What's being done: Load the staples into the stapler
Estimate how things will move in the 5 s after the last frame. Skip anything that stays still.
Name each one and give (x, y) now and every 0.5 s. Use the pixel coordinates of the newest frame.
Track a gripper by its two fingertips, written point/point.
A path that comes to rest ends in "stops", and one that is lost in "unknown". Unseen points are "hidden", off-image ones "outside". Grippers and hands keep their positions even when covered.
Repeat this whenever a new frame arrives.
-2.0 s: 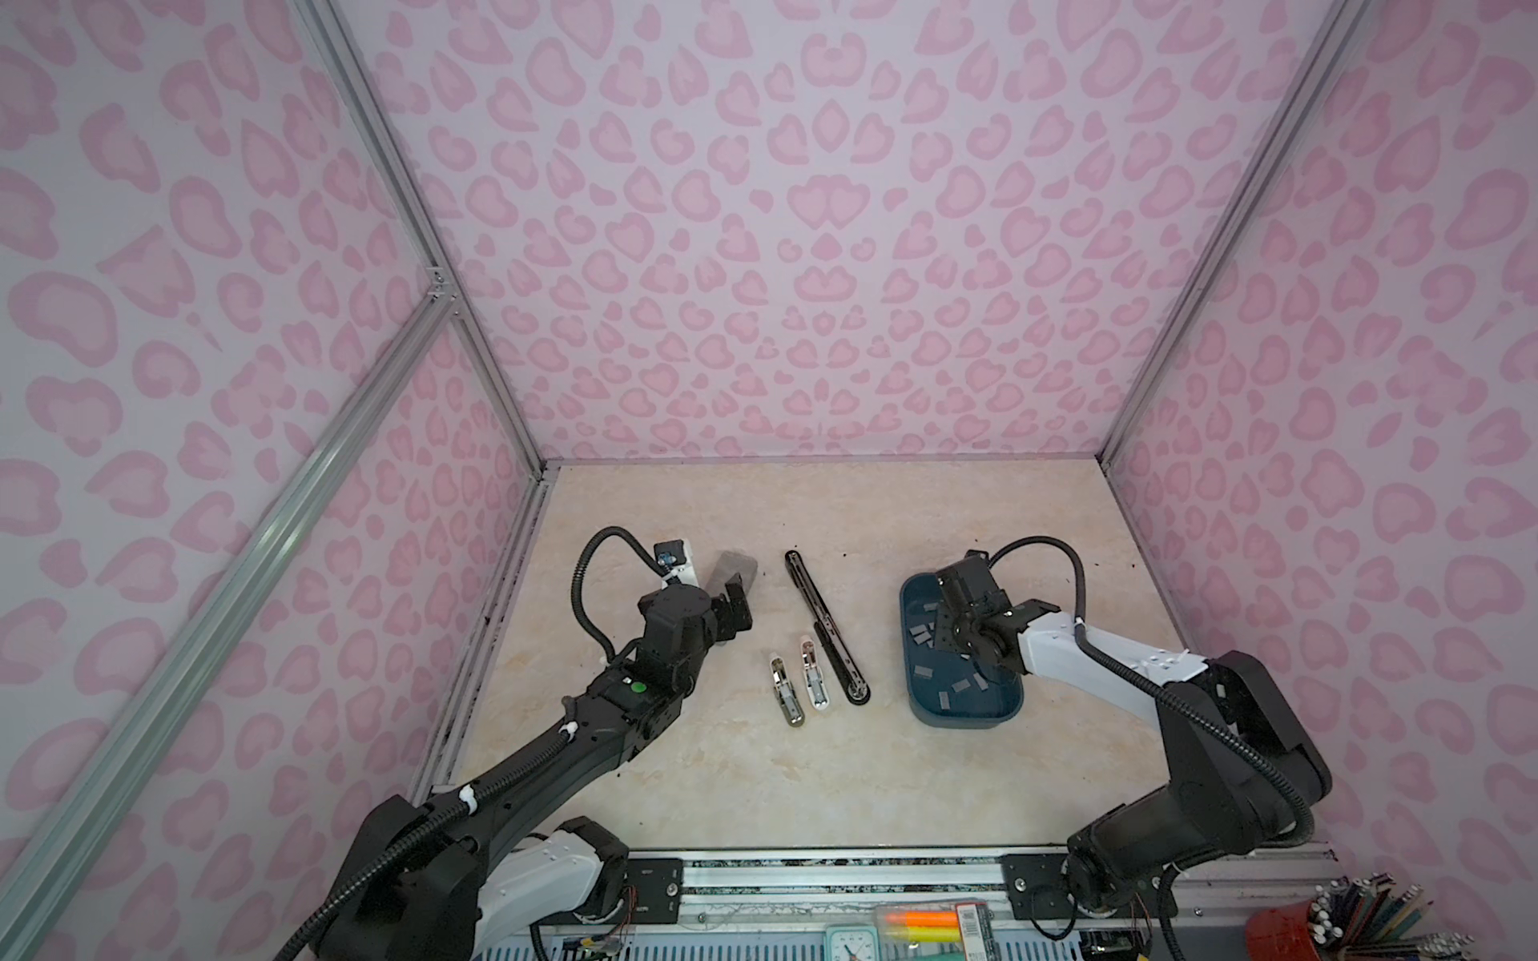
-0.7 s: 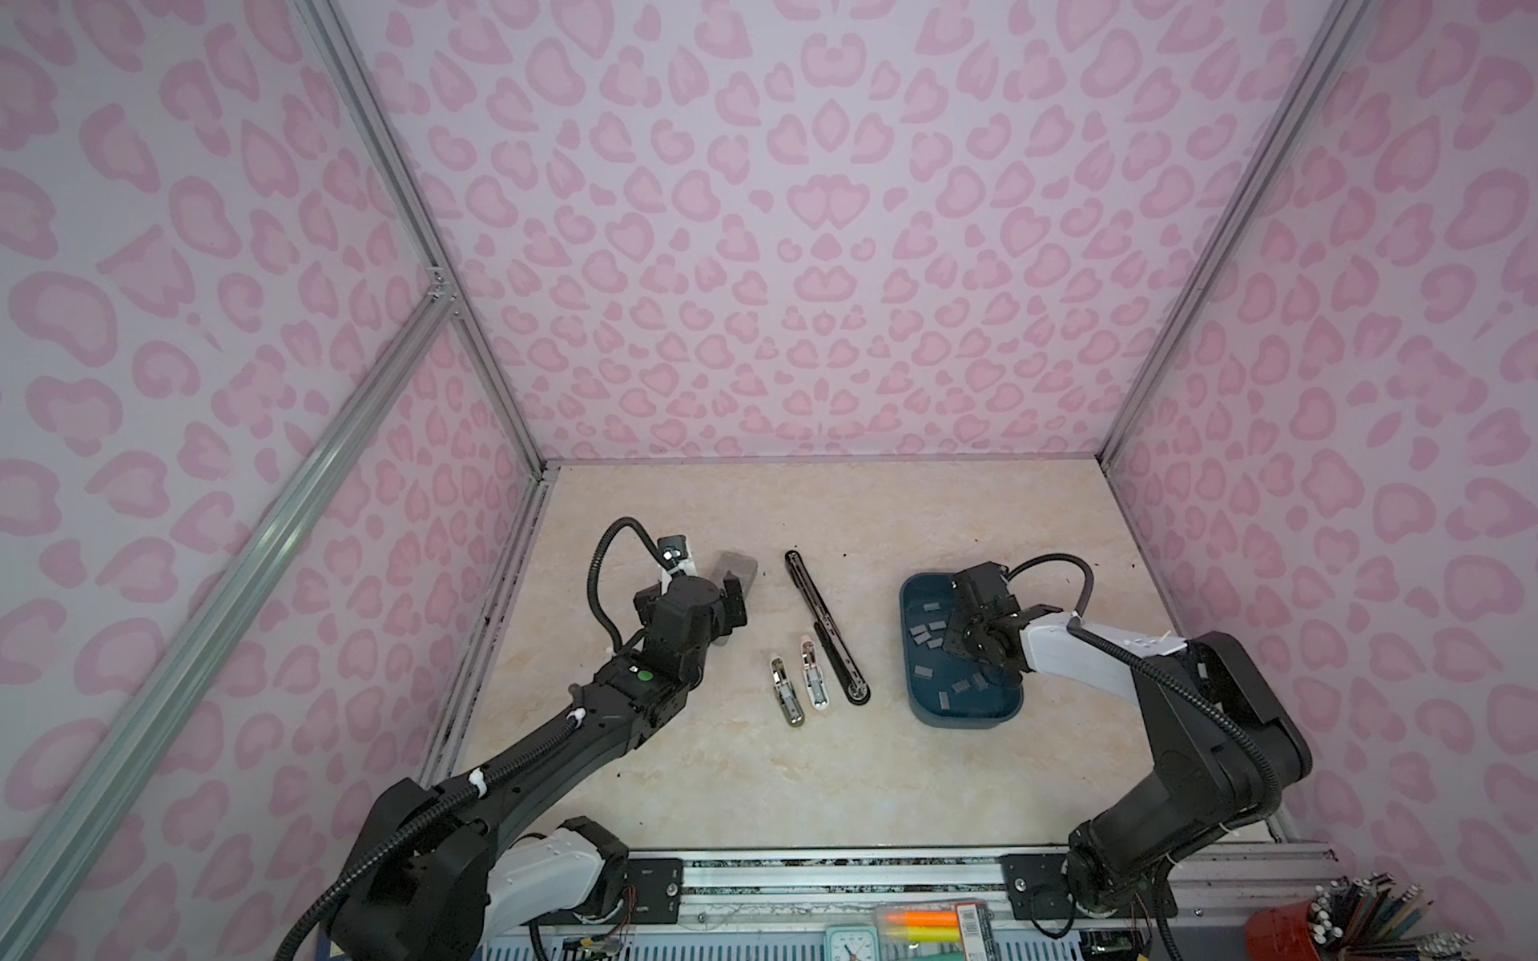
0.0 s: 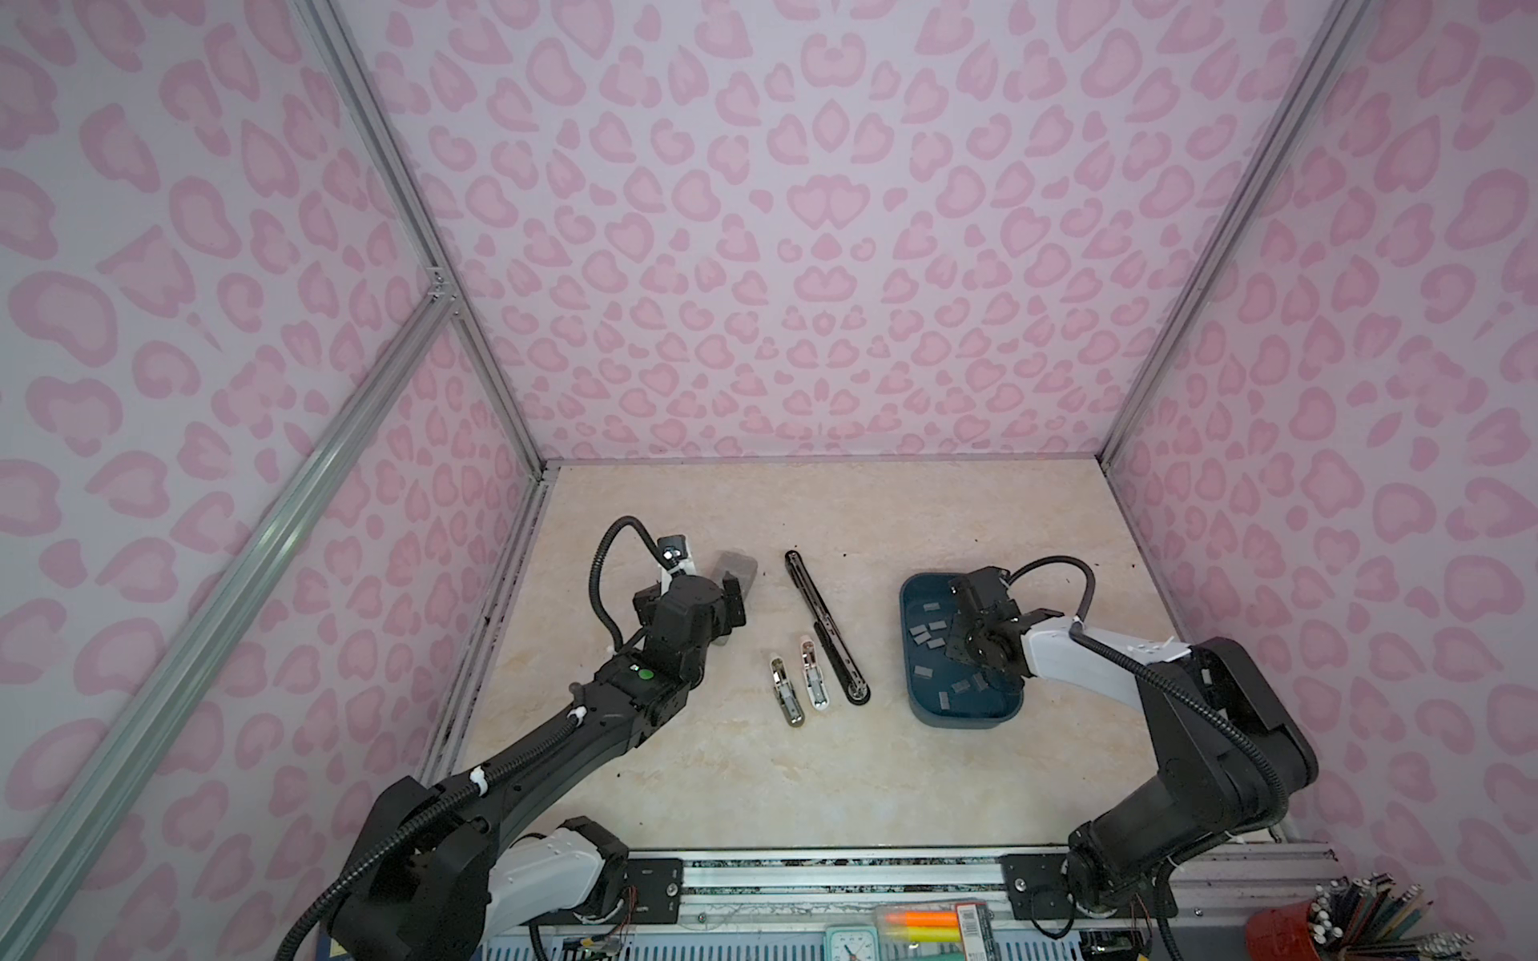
robot's left gripper: (665, 584)/(728, 575) (663, 585)/(726, 576) (650, 623)/(711, 607) (631, 665)/(686, 653) (627, 673)/(687, 658) stops
robot's right gripper: (965, 645)/(975, 648) (966, 644)/(972, 646) (967, 632)/(972, 633) (944, 622)/(948, 622) (933, 623)/(937, 622) (922, 617)/(926, 616) (846, 651)/(850, 649) (842, 641)/(845, 639) (844, 657)/(846, 656) (838, 659)/(849, 651) (823, 772)/(841, 750)

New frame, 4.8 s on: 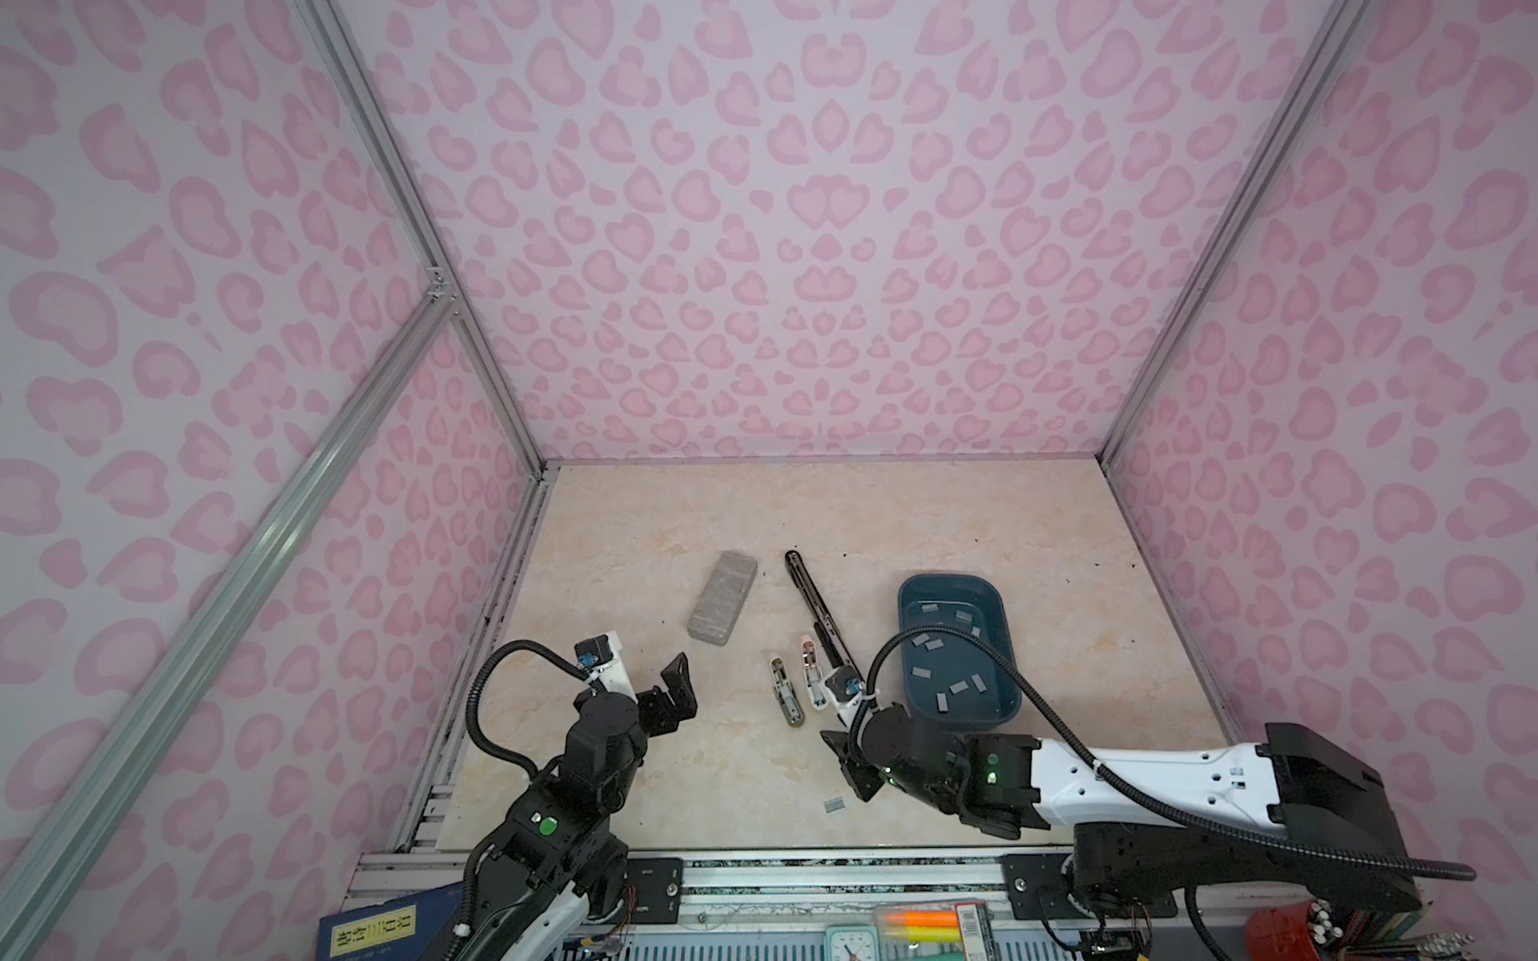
robot's right gripper: (822, 735)/(838, 720) (830, 785)/(847, 765) (833, 810)/(853, 784) (829, 823)/(842, 805) (838, 794)/(858, 774) (858, 771)/(875, 759) (863, 781)/(881, 769) (860, 773)/(867, 768) (860, 742)/(866, 739) (930, 650)/(935, 650) (958, 631)/(962, 632)

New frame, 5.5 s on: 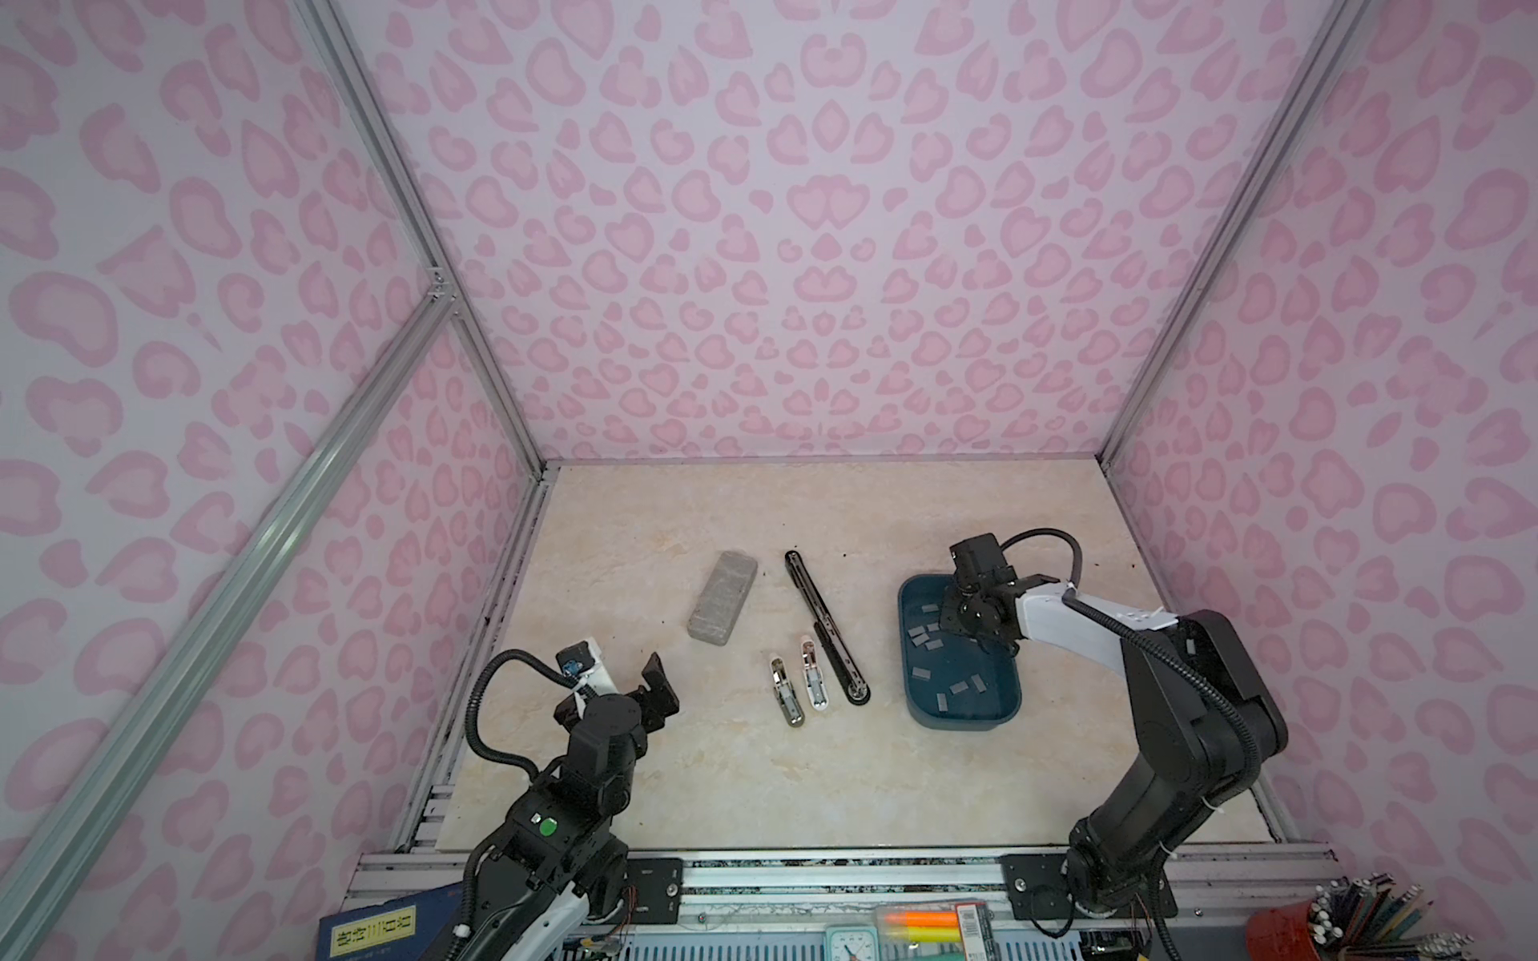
robot's right gripper: (956, 618)/(960, 619) (948, 612)/(964, 615) (925, 611)/(953, 615) (914, 624)/(952, 630) (915, 633)/(954, 639) (923, 636)/(958, 641) (935, 645)/(962, 650) (940, 644)/(954, 646) (943, 644)/(949, 646) (948, 632)/(953, 633) (936, 617)/(941, 617)

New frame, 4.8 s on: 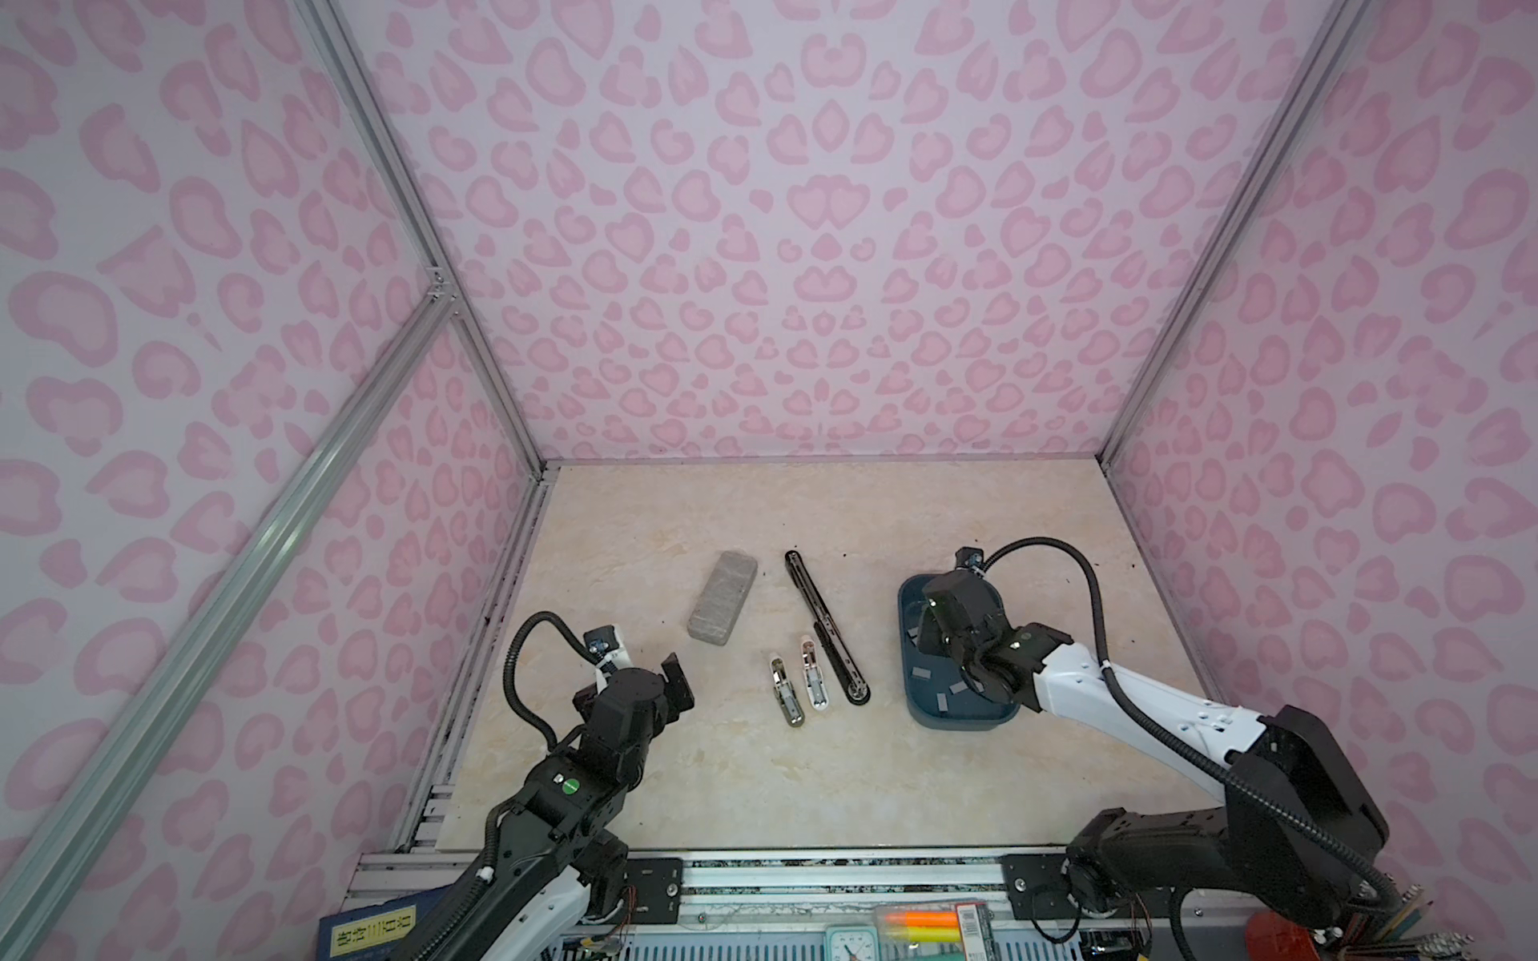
robot's right gripper: (935, 617)/(940, 617) (938, 619)/(943, 619) (907, 623)/(911, 622) (850, 654)/(854, 651) stops

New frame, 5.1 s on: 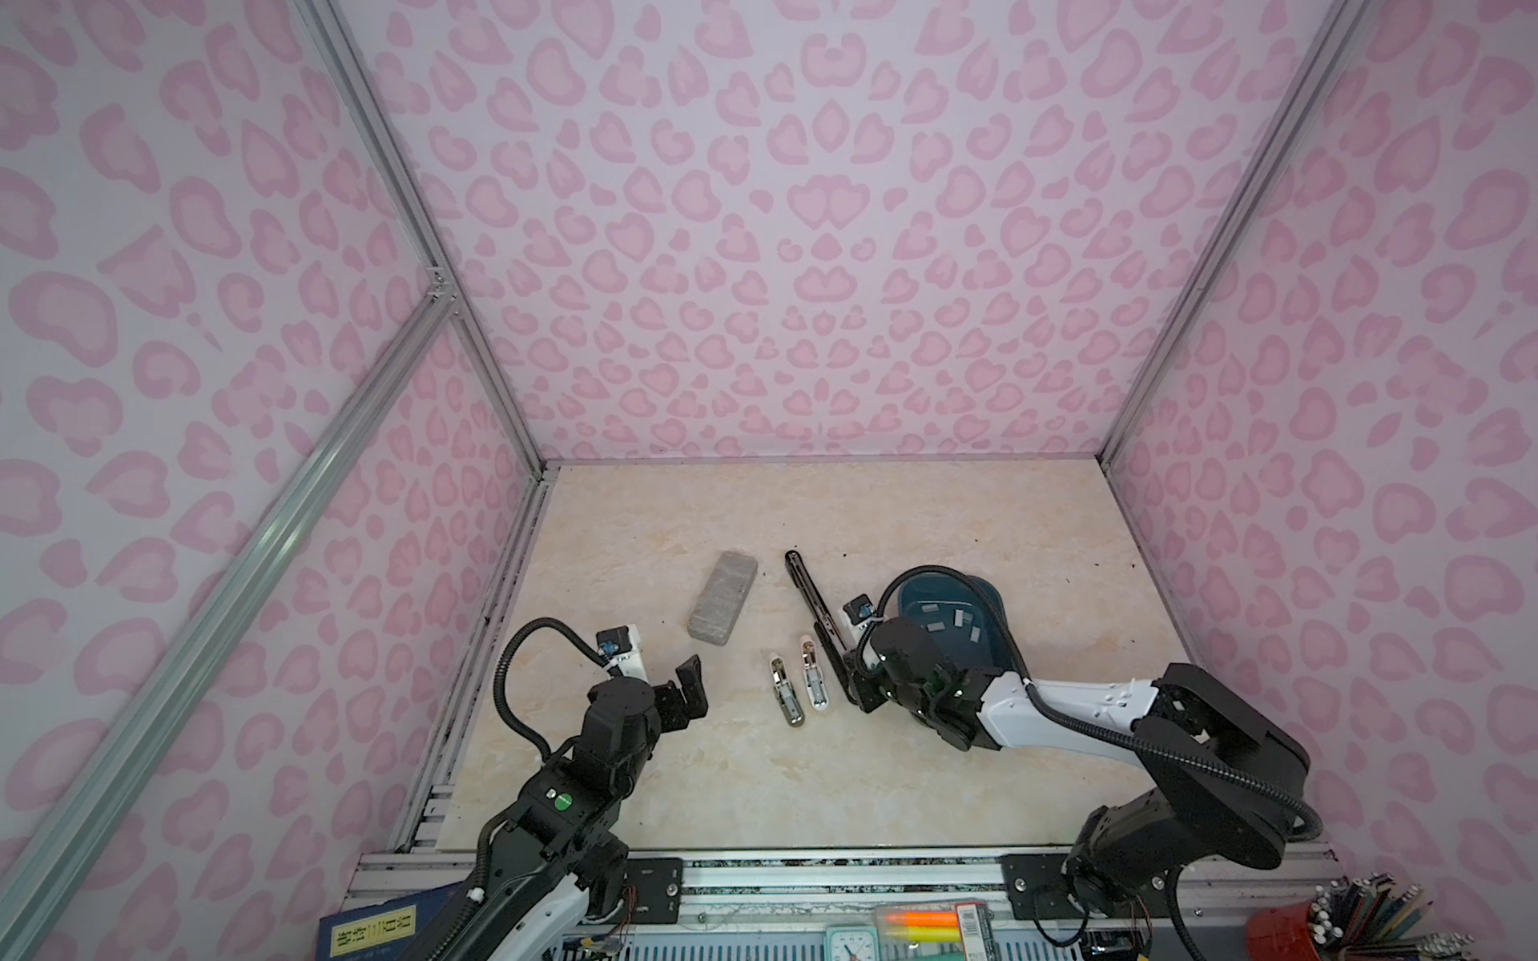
robot's right gripper: (846, 659)/(849, 656) (846, 660)/(850, 658) (848, 662)/(851, 660) (849, 667)/(853, 665) (849, 672)/(853, 669) (847, 675)/(851, 673) (844, 680)/(858, 672) (842, 666)/(859, 657) (857, 672)/(864, 668) (895, 642)/(909, 639) (950, 642)/(968, 645)

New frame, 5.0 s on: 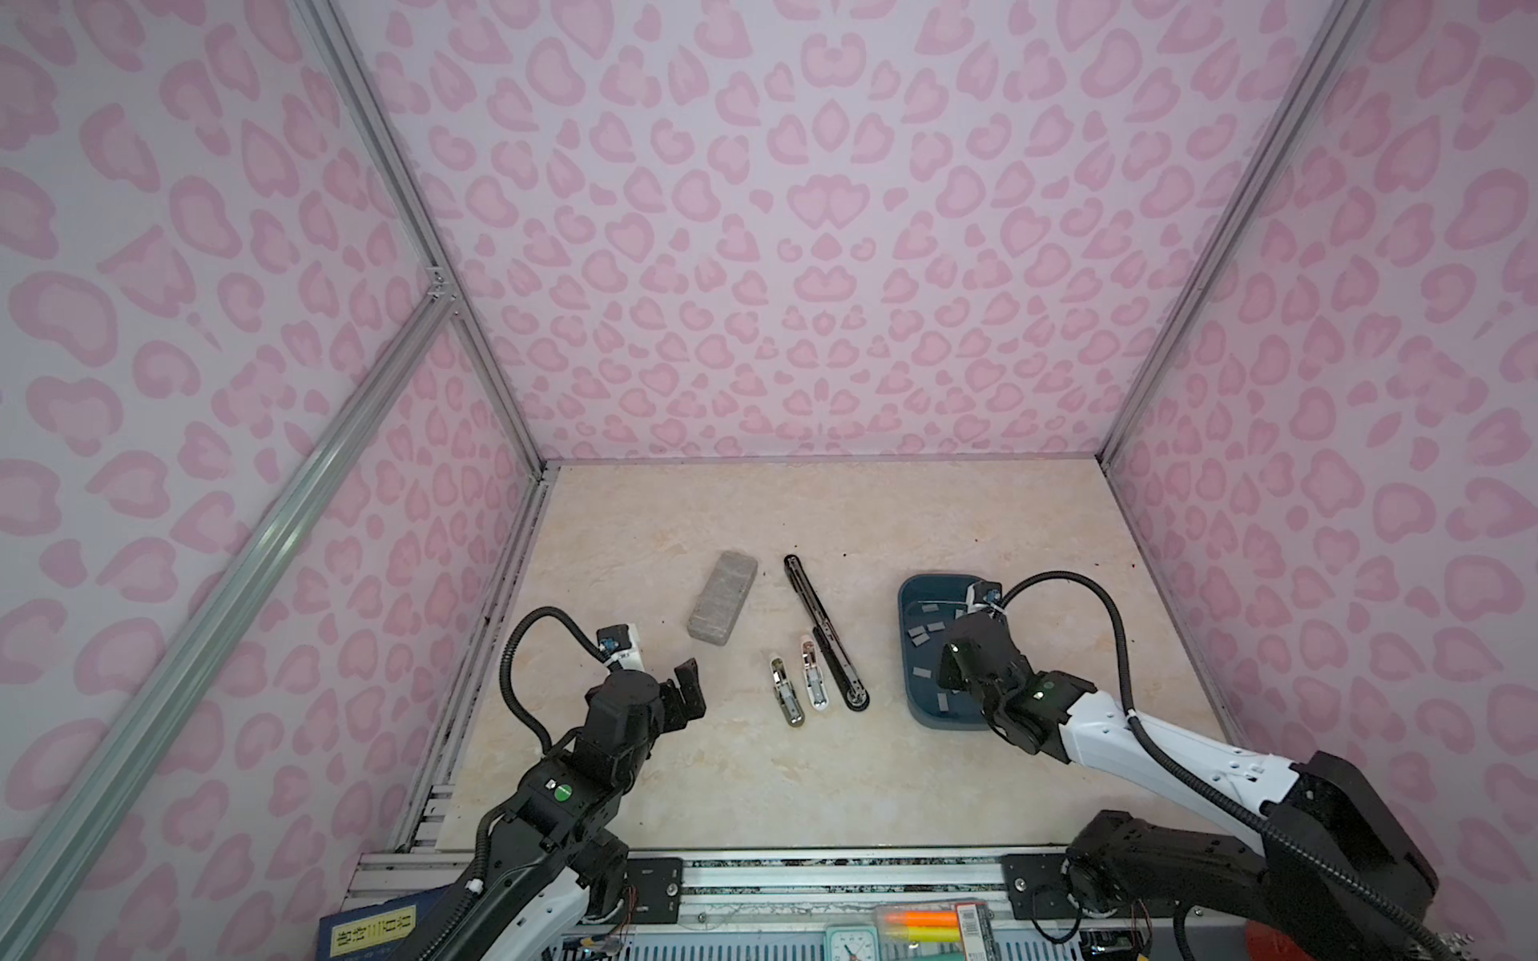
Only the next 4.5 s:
robot's right gripper: (949, 642)/(967, 644) (942, 647)/(977, 653) (929, 650)/(966, 655) (927, 637)/(959, 641) (927, 618)/(952, 622) (930, 618)/(955, 622) (934, 627)/(958, 631) stops

